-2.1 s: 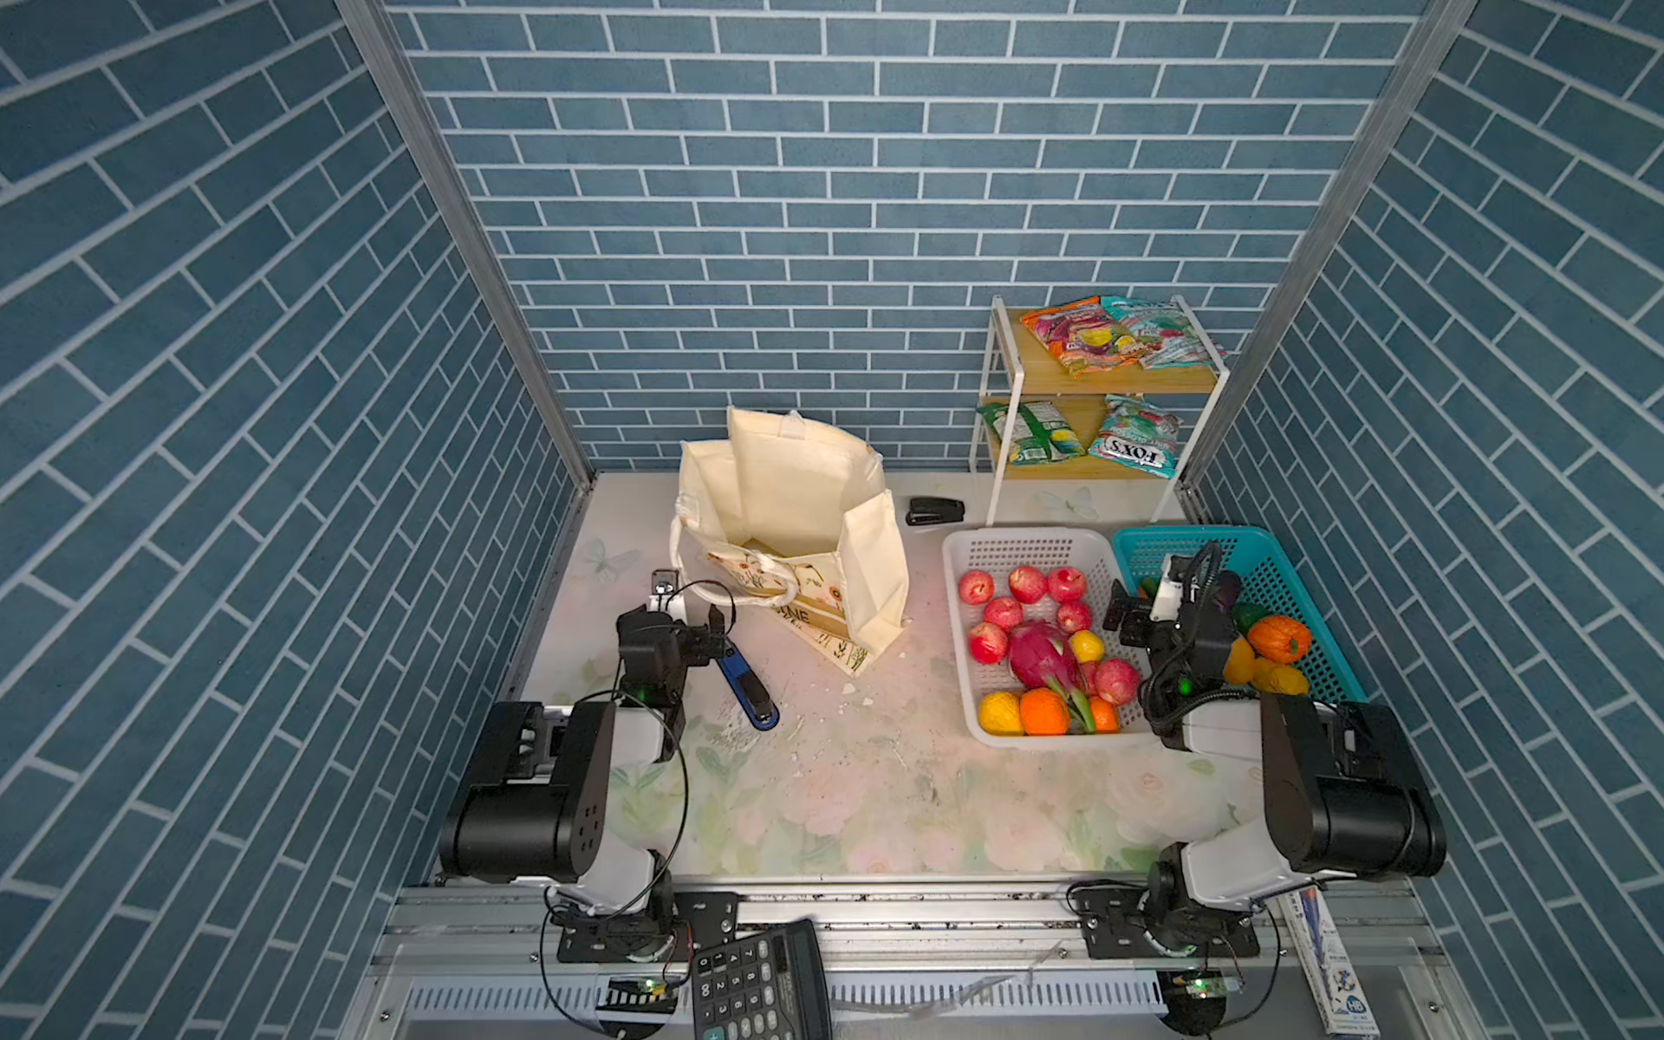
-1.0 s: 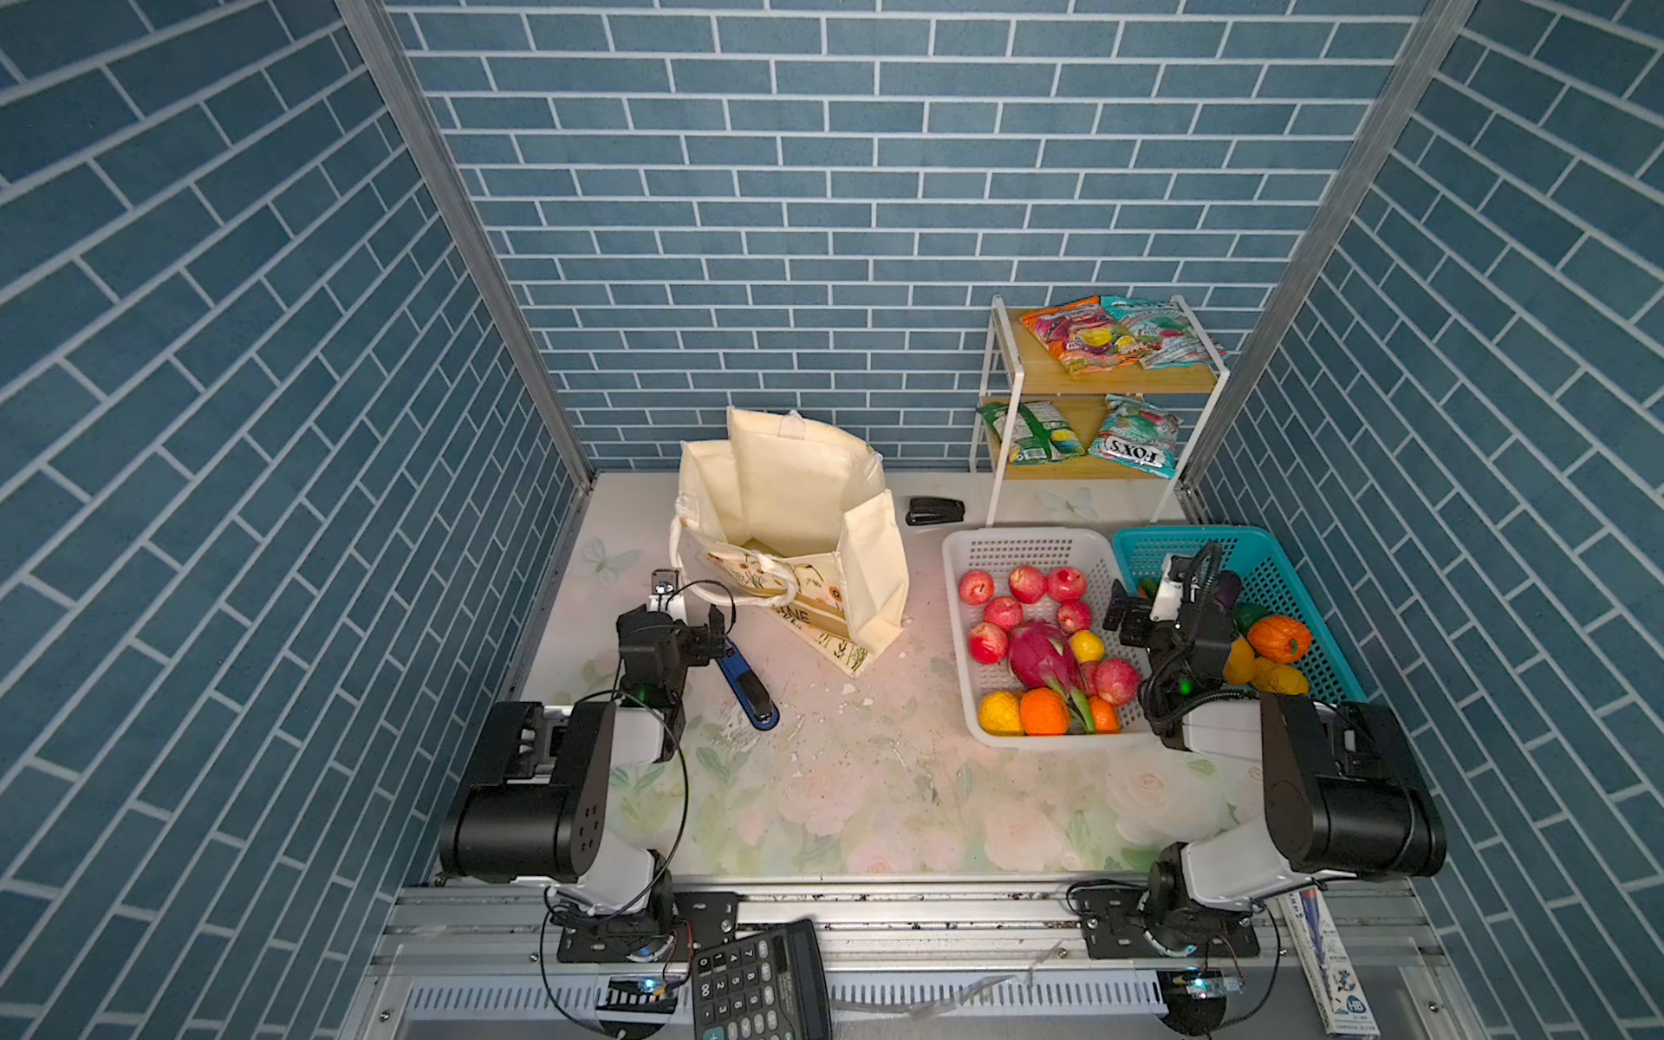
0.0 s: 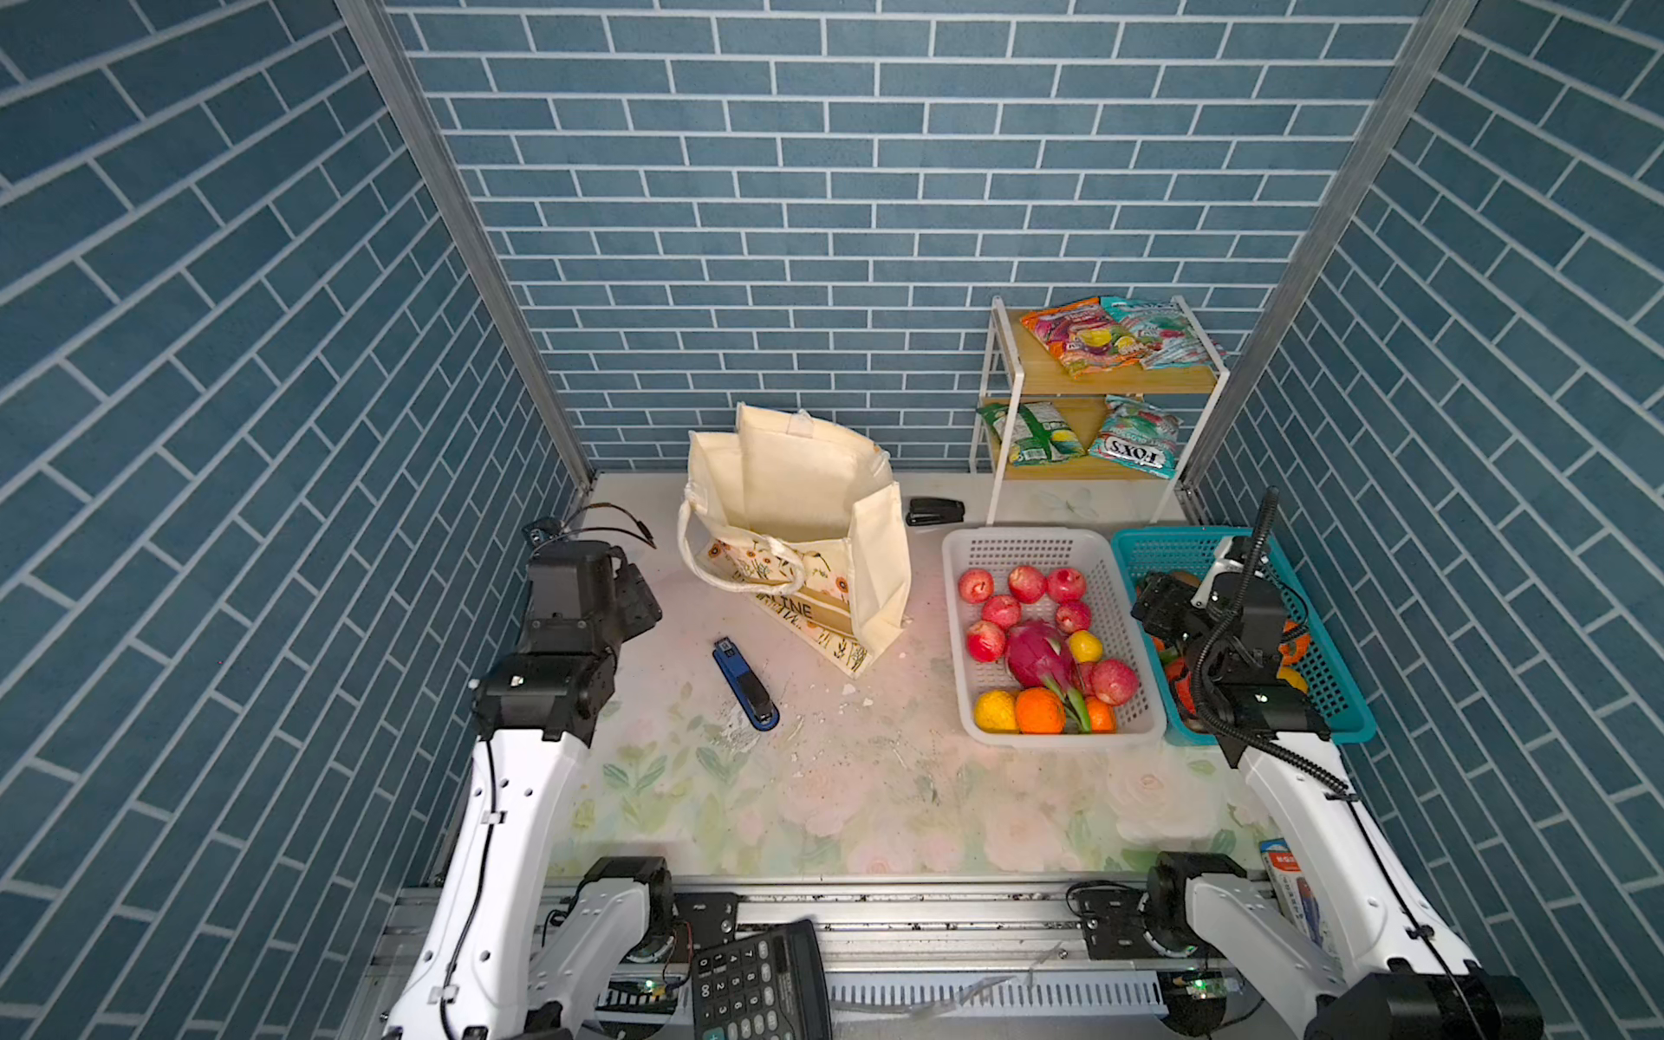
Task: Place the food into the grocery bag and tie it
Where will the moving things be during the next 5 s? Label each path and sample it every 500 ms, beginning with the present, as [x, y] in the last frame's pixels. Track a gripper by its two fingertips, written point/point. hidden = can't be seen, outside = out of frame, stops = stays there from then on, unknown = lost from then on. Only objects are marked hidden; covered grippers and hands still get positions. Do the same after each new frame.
cream canvas grocery bag: [801, 533] [801, 533] [801, 533] [804, 533] [820, 546] [838, 586] [839, 597] [849, 613] [865, 640] stops
robot's left gripper: [581, 606]/[634, 581] [626, 607]/[652, 562] [713, 555]/[728, 502] [743, 546]/[751, 526] [770, 563]/[775, 557] [774, 596]/[782, 591] [774, 602]/[784, 596] [760, 595]/[763, 593] [759, 613]/[773, 607] [770, 619]/[777, 616] [715, 627]/[716, 627]
robot's right gripper: [1148, 575]/[1199, 598] [1089, 555]/[1134, 577] [1031, 545]/[1078, 560] [1025, 552]/[1075, 566] [985, 491]/[1031, 504] [917, 488]/[965, 495] [888, 537]/[929, 536] [921, 564]/[924, 564] [944, 613]/[946, 613] [935, 610]/[938, 610] [976, 596]/[979, 596]

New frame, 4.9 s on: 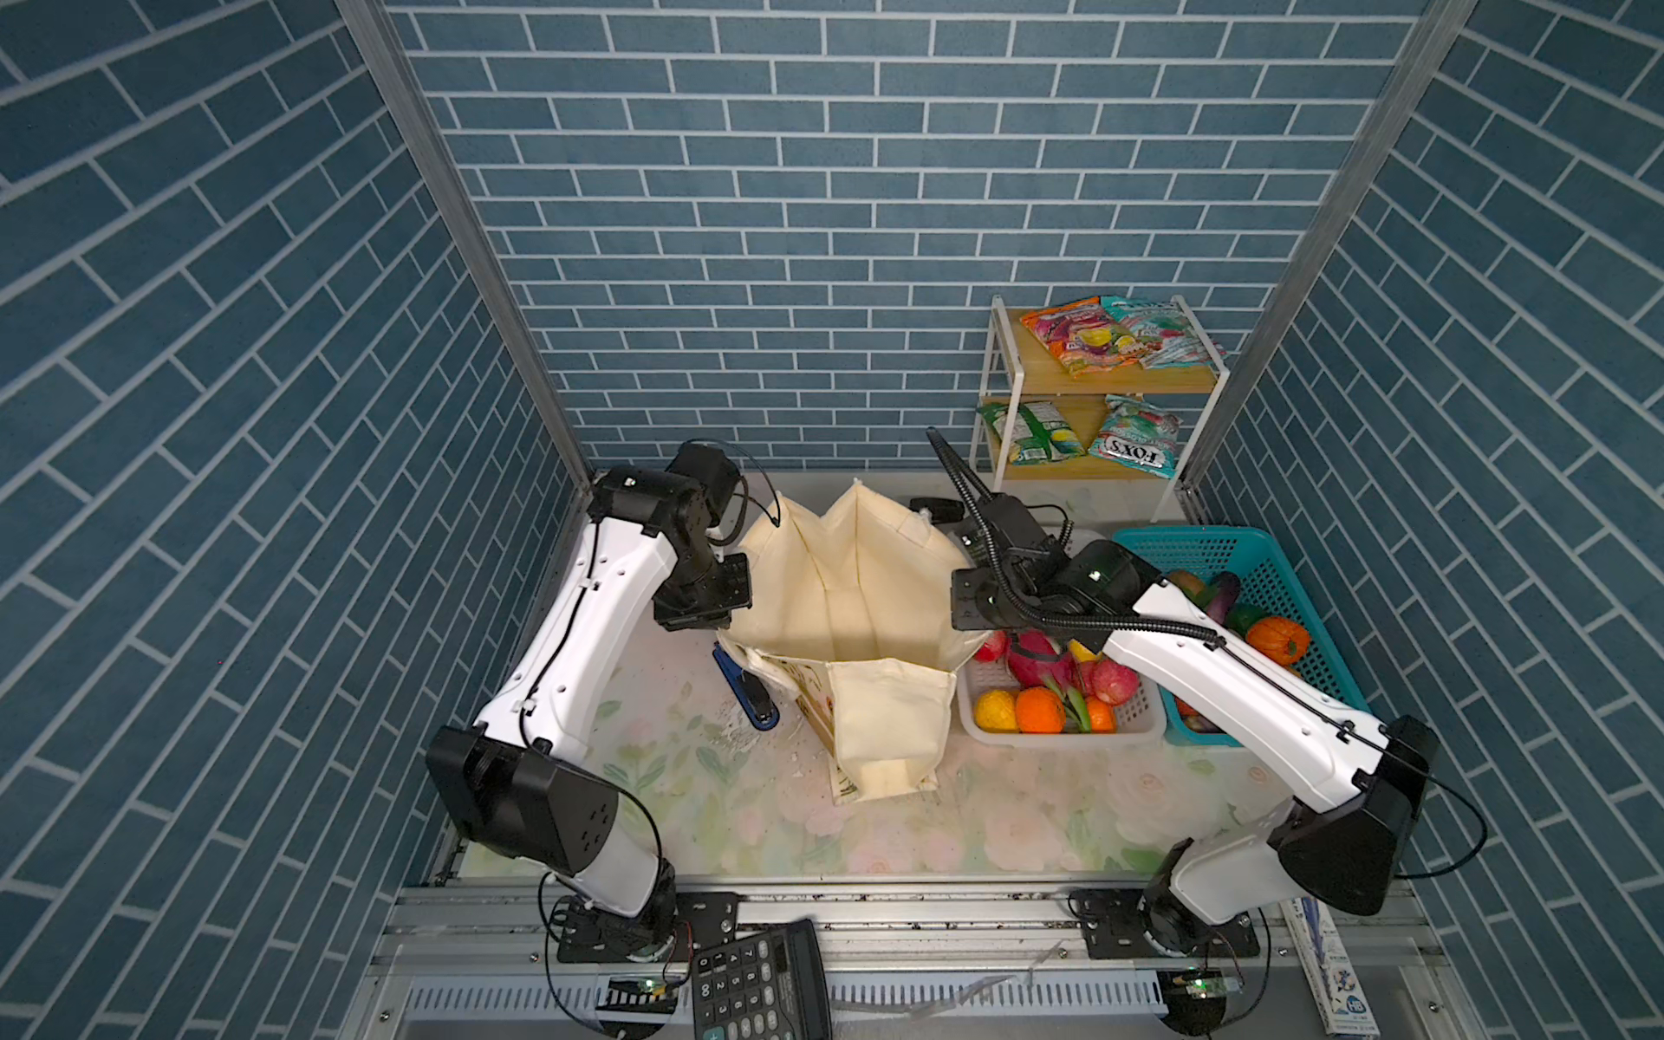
large red apple: [1113, 679] [1113, 679] [1113, 679] [1113, 679] [1113, 679] [1113, 679] [1111, 679] [1109, 679] [1108, 679] [1079, 606] [944, 569]
robot's left gripper: [726, 625]/[727, 625] [738, 626]/[751, 624] [752, 629]/[753, 628] [748, 623]/[749, 623] [761, 619]/[762, 619] [763, 621]/[766, 620] [763, 617]/[769, 617] stops
robot's right gripper: [967, 596]/[969, 596] [962, 602]/[978, 602] [941, 581]/[993, 580] [1102, 516]/[1155, 535] [1113, 621]/[1153, 653] [1107, 652]/[1153, 702] [1101, 663]/[1140, 710] [1099, 662]/[1136, 708] [1105, 666]/[1129, 698] [1075, 598]/[1103, 627] [927, 534]/[961, 536]

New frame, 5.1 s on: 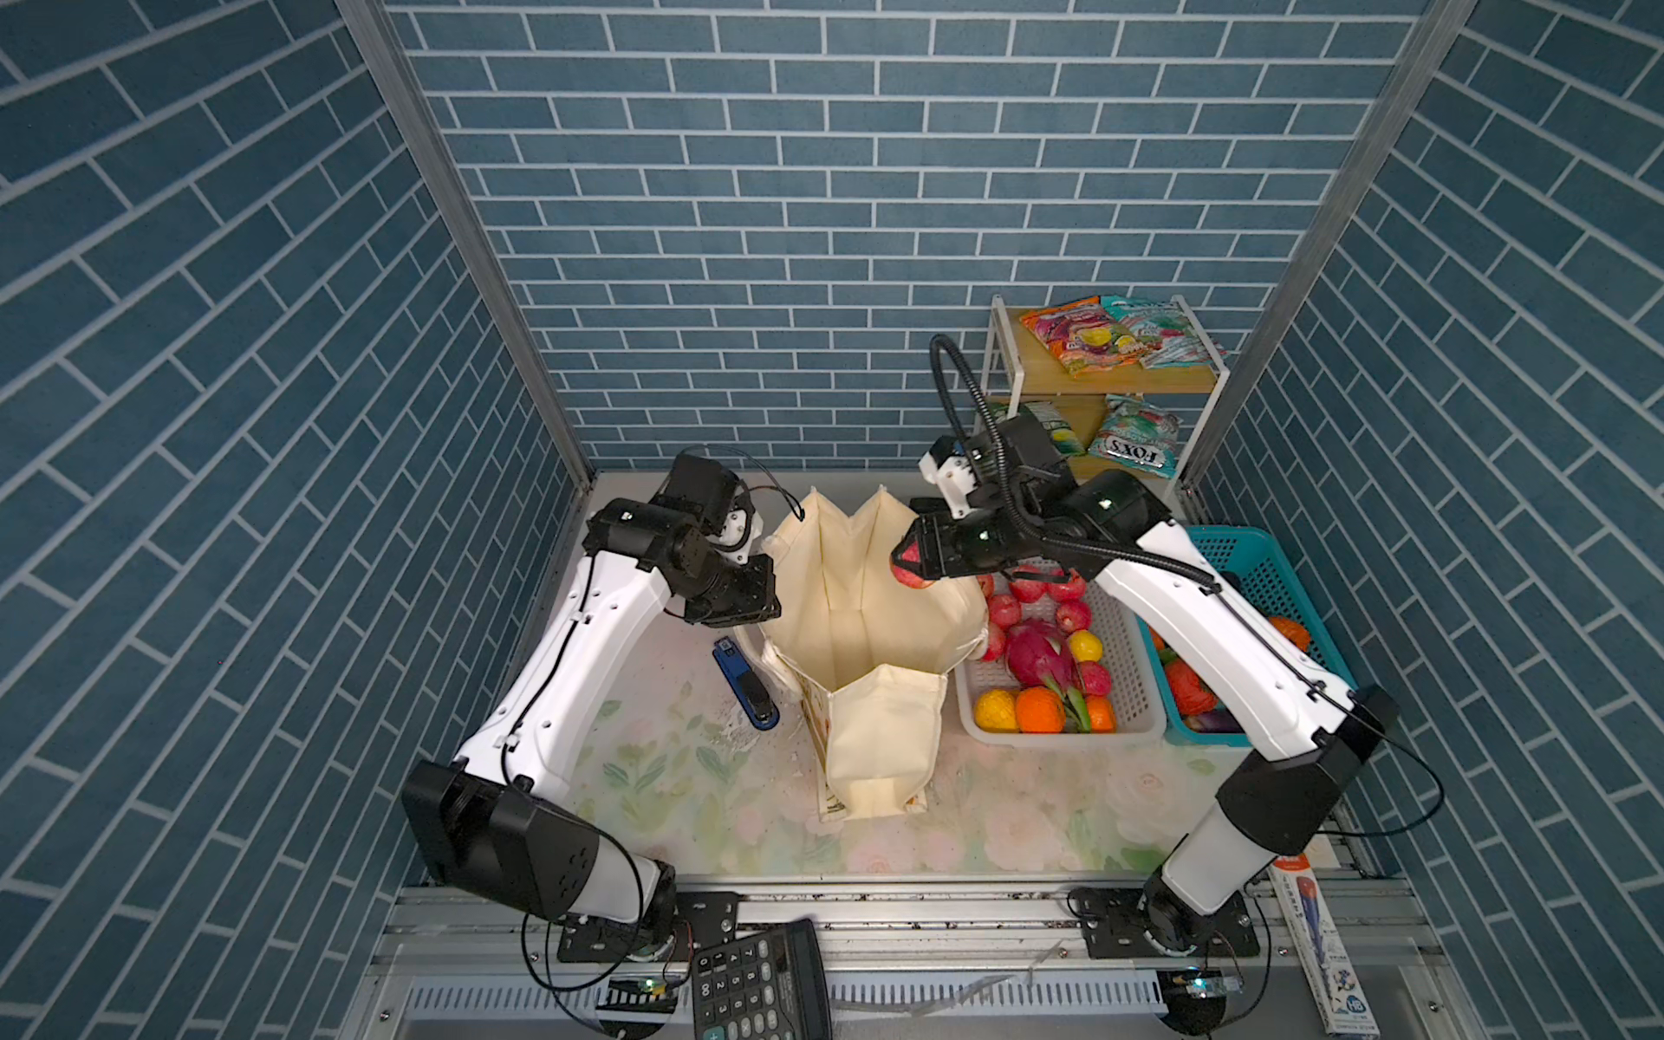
large red apple: [913, 564] [865, 634] [848, 667] [848, 681] stops
pink dragon fruit: [1043, 660] [1043, 660] [1043, 660] [1043, 660] [1043, 660] [1043, 660] [1043, 660] [1042, 660] [1040, 658] [1039, 634] [1038, 610]
robot's right gripper: [896, 558]/[930, 554] [841, 648]/[868, 628] [830, 673]/[854, 651] [825, 658]/[871, 620] [887, 483]/[957, 449] [1082, 537]/[1150, 556] [1037, 630]/[1092, 625] [1020, 655]/[1072, 627] [1019, 671]/[1069, 643] [1018, 672]/[1064, 651] [1018, 656]/[1062, 640]

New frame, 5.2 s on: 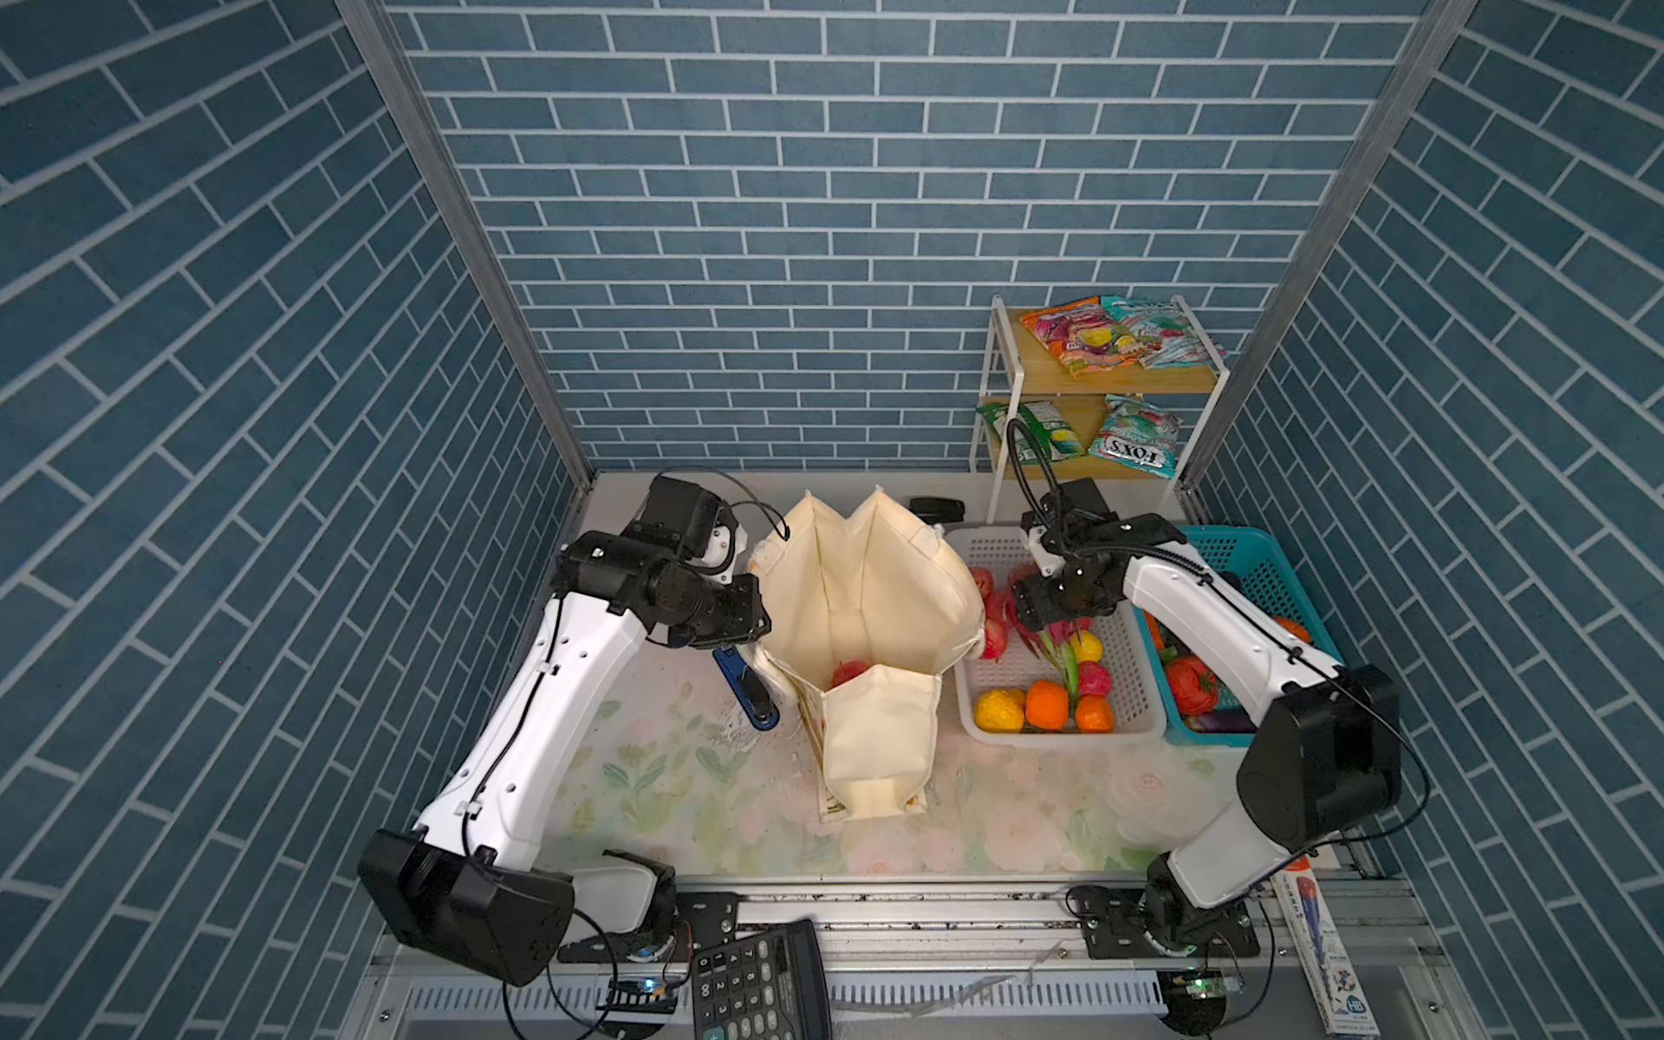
pink dragon fruit: [1037, 601] [1035, 465] [894, 507] [848, 577] [845, 611] [846, 631] [848, 646] [835, 643] stops
large orange: [1045, 705] [1045, 660] stops
robot's right gripper: [1019, 618]/[1065, 604] [1011, 482]/[1063, 464] [883, 531]/[920, 498] [843, 601]/[874, 564] [844, 638]/[870, 600] [844, 666]/[867, 629] [846, 688]/[875, 637] [855, 541]/[901, 478] [1011, 454]/[1085, 433] [1069, 578]/[1120, 605] [1048, 631]/[1087, 670]

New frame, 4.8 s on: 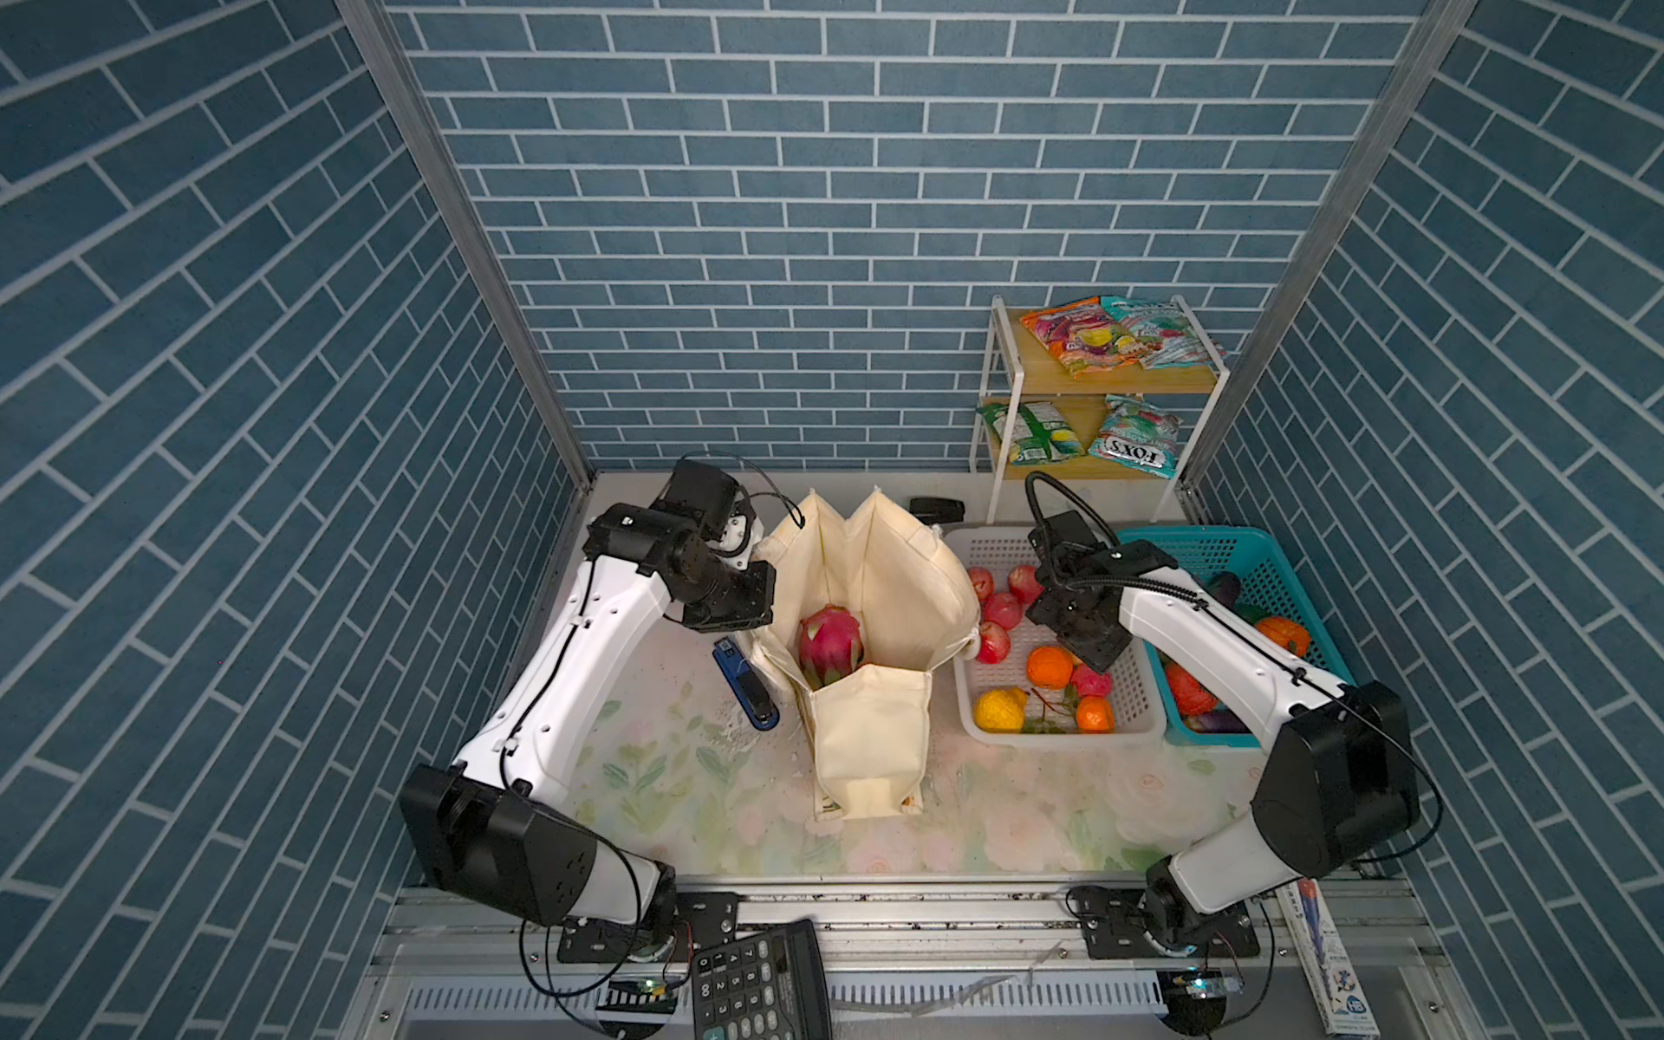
large orange: [1048, 666] [1048, 666] [1048, 666] [1047, 669] [1037, 603] [1032, 498] [957, 553] [881, 608] [863, 635] [860, 656] [858, 668]
robot's right gripper: [1049, 619]/[1093, 654] [1041, 630]/[1079, 671] [1038, 641]/[1072, 679] [1039, 660]/[1066, 689] [1023, 609]/[1055, 636] [1005, 485]/[1042, 481] [888, 587]/[904, 553] [855, 629]/[863, 593] [847, 662]/[853, 628] [847, 687]/[853, 654] [851, 716]/[861, 663]

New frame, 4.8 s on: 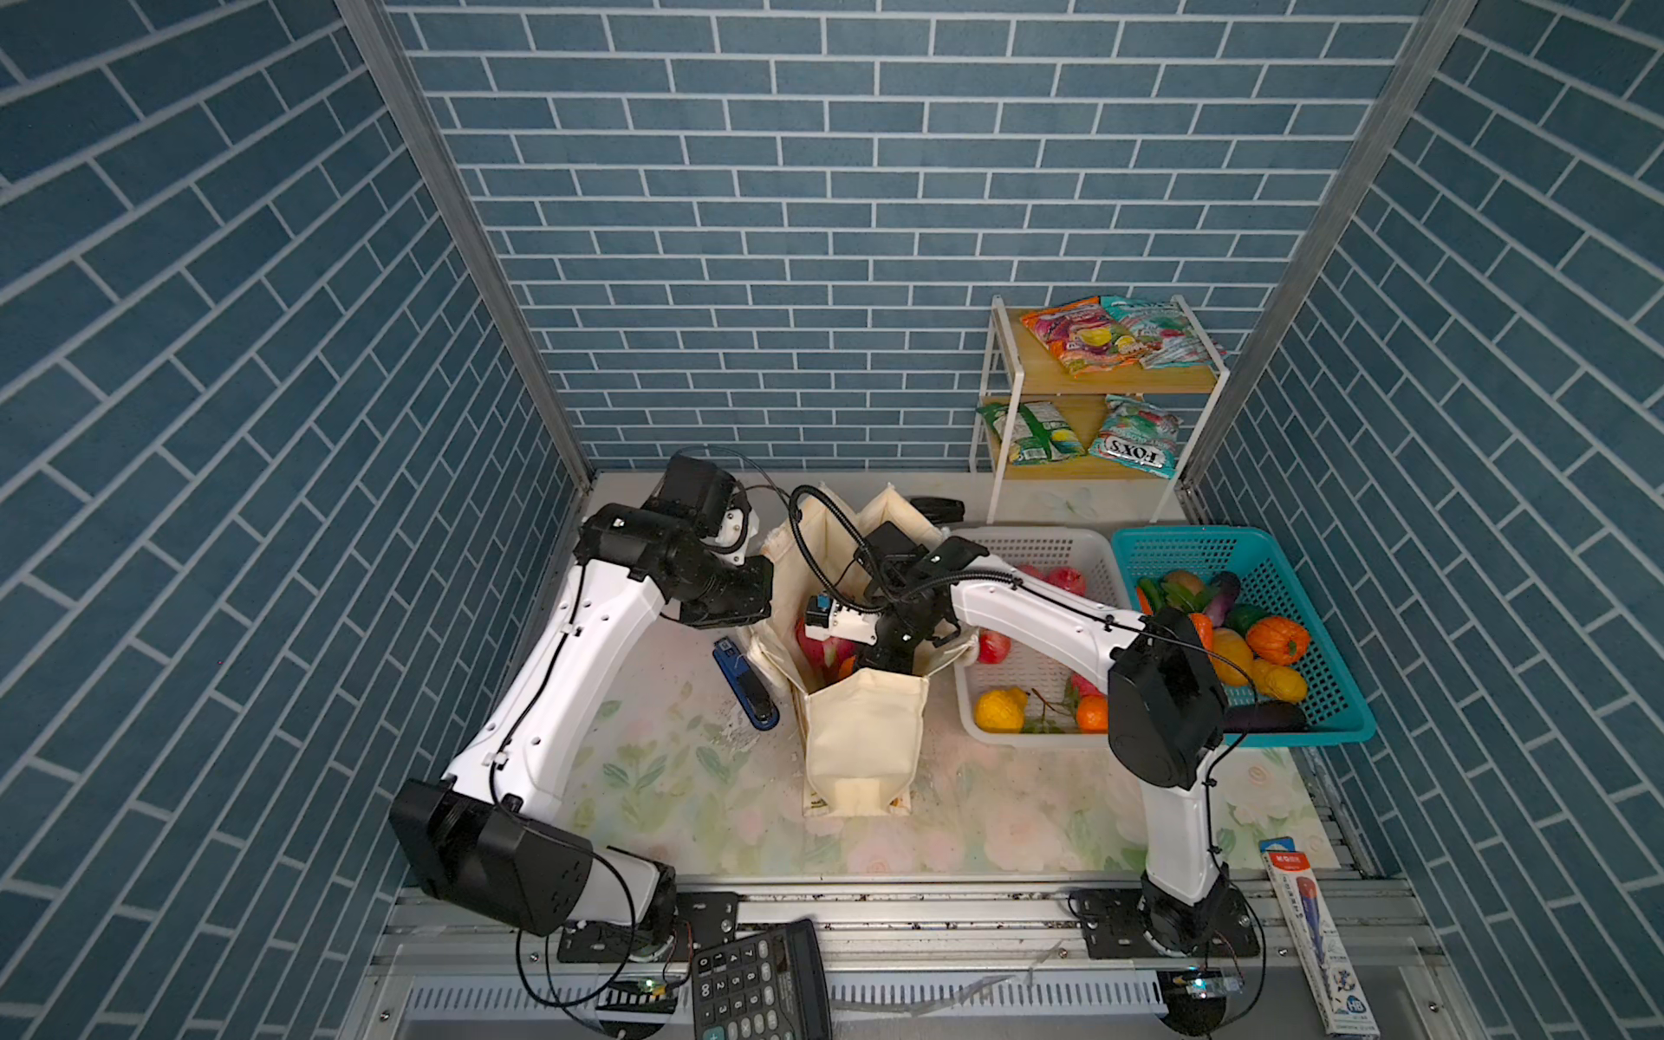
small red apple: hidden hidden [1001, 611] [1001, 611] [1001, 611] [1001, 611] [1001, 611] [1003, 617] [1006, 619] [1015, 568] [988, 535]
robot's right gripper: [851, 698]/[857, 666] [852, 710]/[862, 653] [880, 569]/[917, 502] [1004, 494]/[1078, 472] [1068, 541]/[1116, 571] [1025, 566]/[1060, 601] [998, 591]/[1031, 628] [990, 605]/[1022, 640] [995, 607]/[1020, 633] [1011, 562]/[1039, 587] [969, 516]/[1009, 513]

